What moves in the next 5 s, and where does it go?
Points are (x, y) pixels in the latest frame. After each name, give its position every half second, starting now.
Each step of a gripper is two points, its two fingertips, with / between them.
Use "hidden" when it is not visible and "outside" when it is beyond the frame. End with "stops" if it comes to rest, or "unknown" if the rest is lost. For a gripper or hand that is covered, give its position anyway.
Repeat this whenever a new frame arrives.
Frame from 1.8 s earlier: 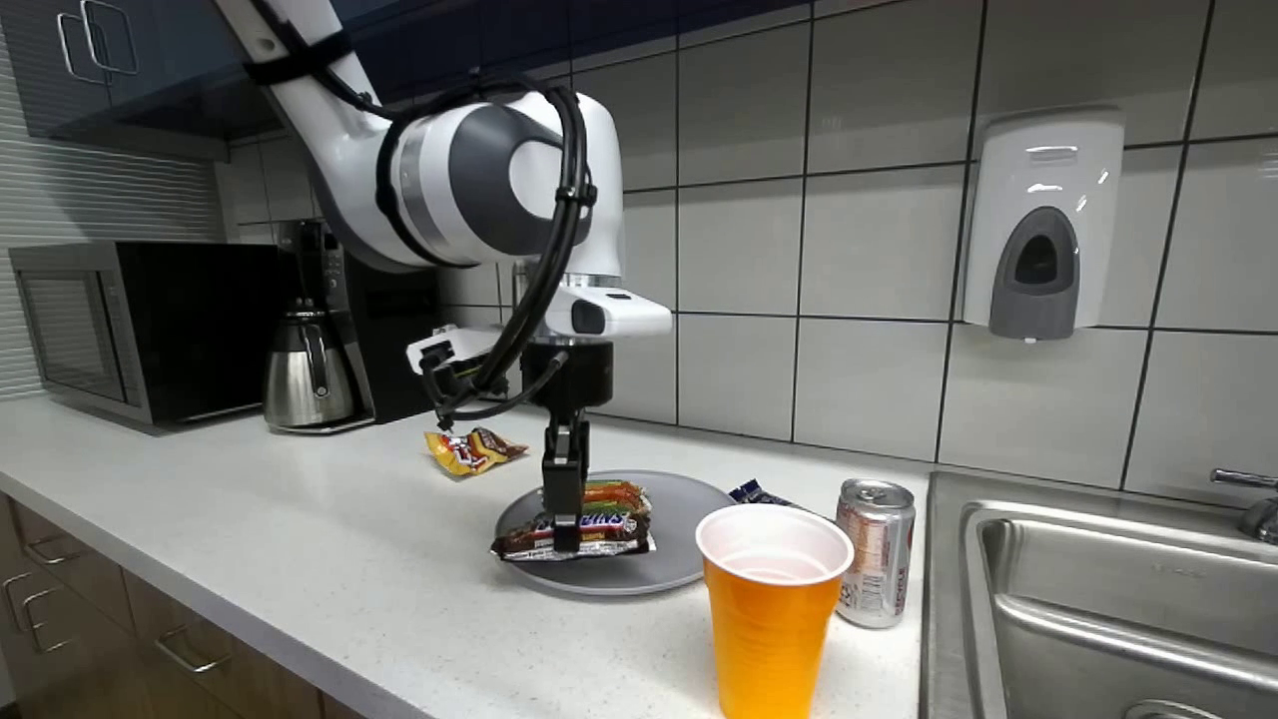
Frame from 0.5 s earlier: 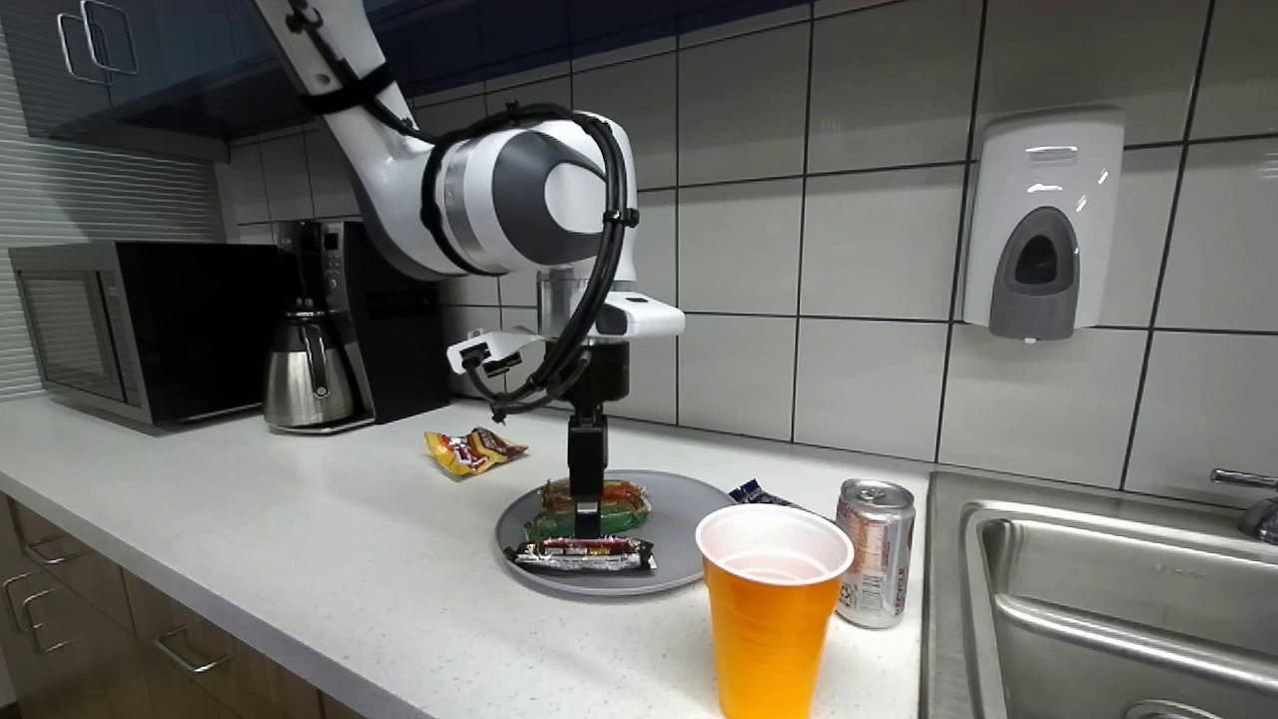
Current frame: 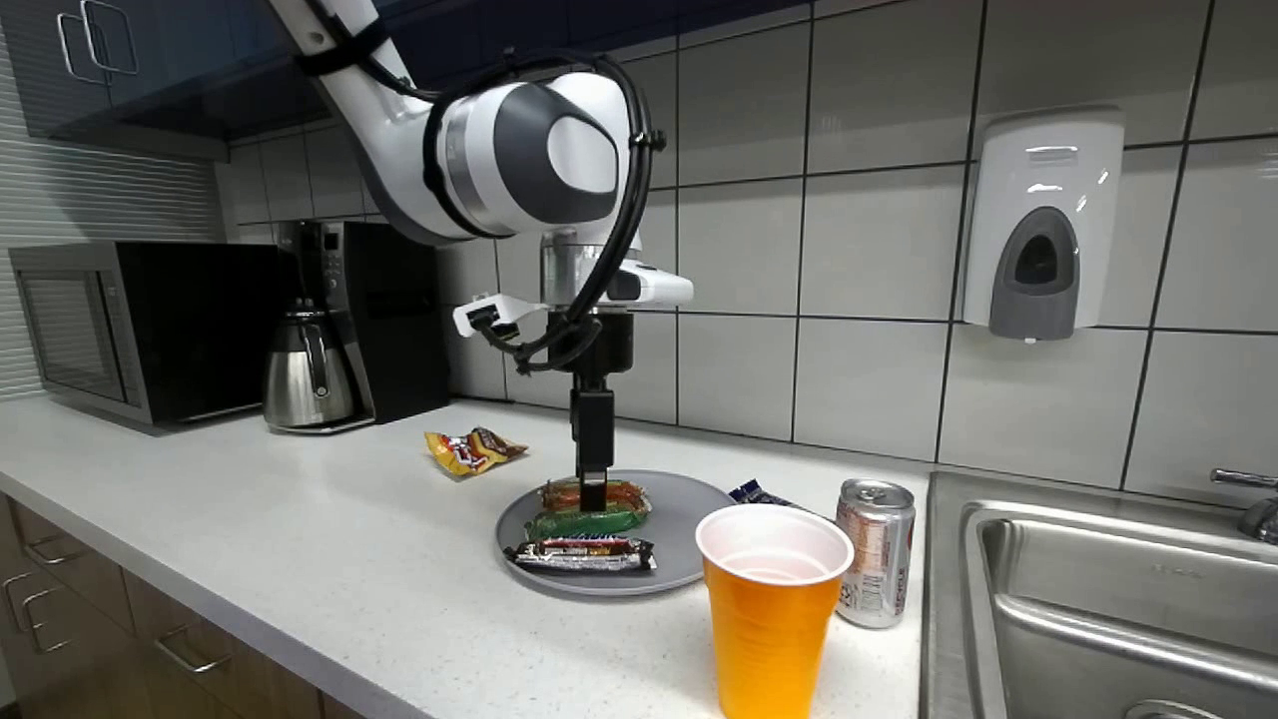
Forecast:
gripper: (595, 510)/(584, 479) (624, 494)/(591, 468) (675, 490)/(616, 467) (719, 478)/(646, 461) (748, 471)/(667, 458) (781, 462)/(691, 448) (837, 467)/(739, 456) (846, 468)/(756, 462) (830, 464)/(750, 460) (827, 478)/(756, 482) (822, 486)/(757, 497)

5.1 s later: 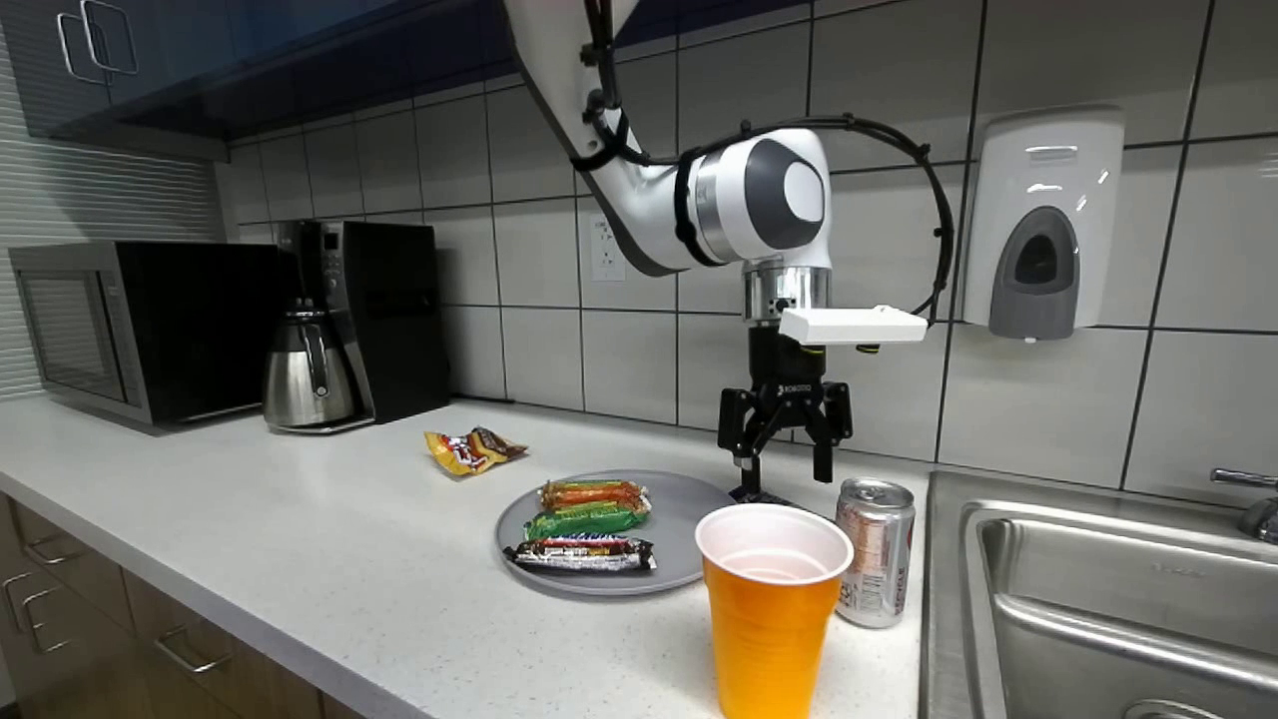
dark blue snack bar: (787, 513) (787, 513) (787, 513) (787, 513) (787, 513) (787, 513) (787, 513) (788, 513) (794, 512) (800, 503) (803, 472)
gripper: (820, 485)/(756, 497) (812, 480)/(753, 494) (816, 480)/(759, 495) (816, 486)/(761, 501) (817, 492)/(762, 507) (818, 504)/(764, 520) (824, 512)/(770, 530) (823, 521)/(774, 537) (814, 524)/(795, 530) (816, 517)/(798, 524) (822, 480)/(804, 487)

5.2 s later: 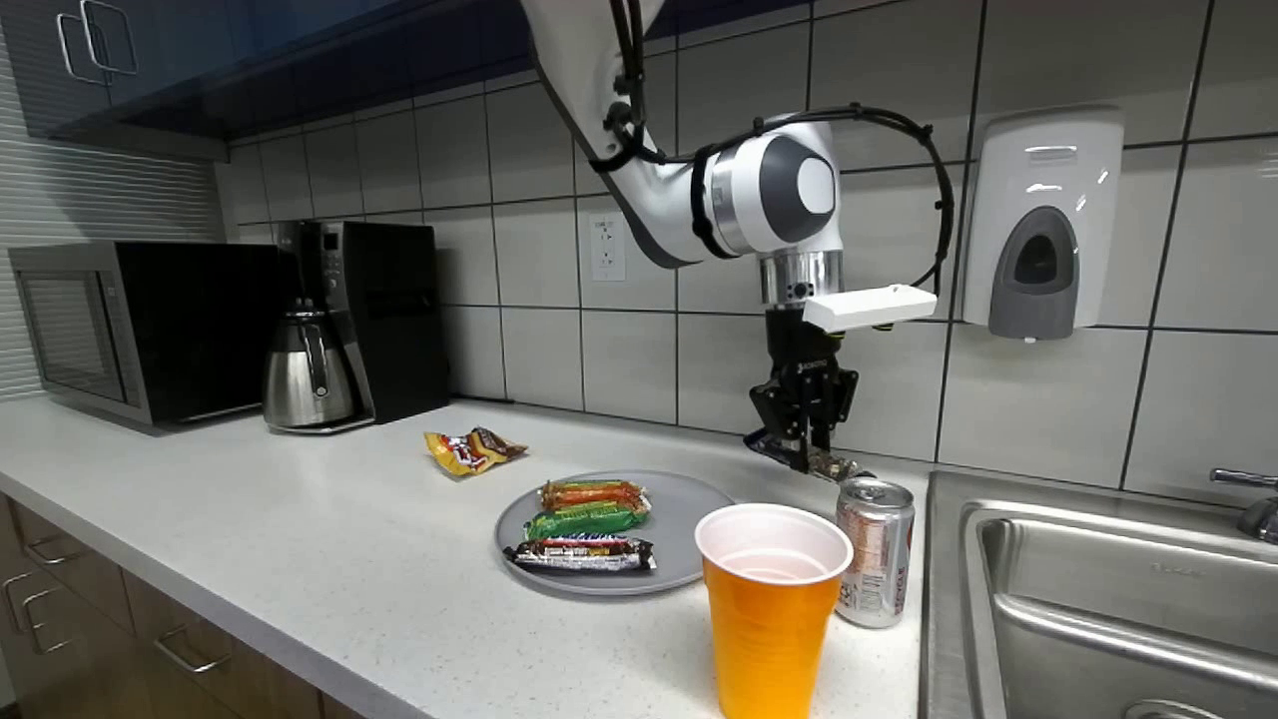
dark blue snack bar: (805, 459) (780, 454) (744, 461) (720, 472) (711, 484) (703, 493) (695, 501) (687, 511) (683, 523) stops
gripper: (821, 468)/(803, 475) (795, 458)/(774, 463) (753, 468)/(732, 472) (730, 475)/(706, 478) (720, 485)/(694, 486) (715, 495)/(688, 496) (706, 505)/(680, 505) (699, 515)/(673, 515) (713, 510)/(651, 509) (718, 485)/(639, 484) (699, 473)/(618, 470)

